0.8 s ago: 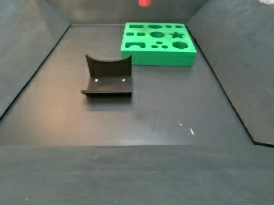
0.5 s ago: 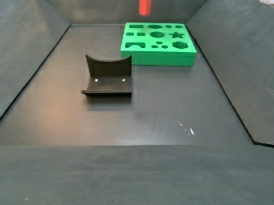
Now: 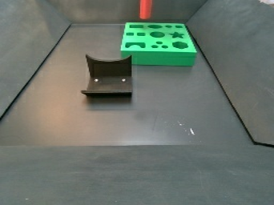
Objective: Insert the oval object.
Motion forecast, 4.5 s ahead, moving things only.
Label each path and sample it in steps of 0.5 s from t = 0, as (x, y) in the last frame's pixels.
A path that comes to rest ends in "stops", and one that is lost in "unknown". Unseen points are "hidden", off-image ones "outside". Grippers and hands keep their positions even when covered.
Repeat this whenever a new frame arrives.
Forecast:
red oval peg: (146, 8) (147, 9) (149, 10) (150, 10) (152, 11) (154, 12) (156, 12) (156, 13) stops

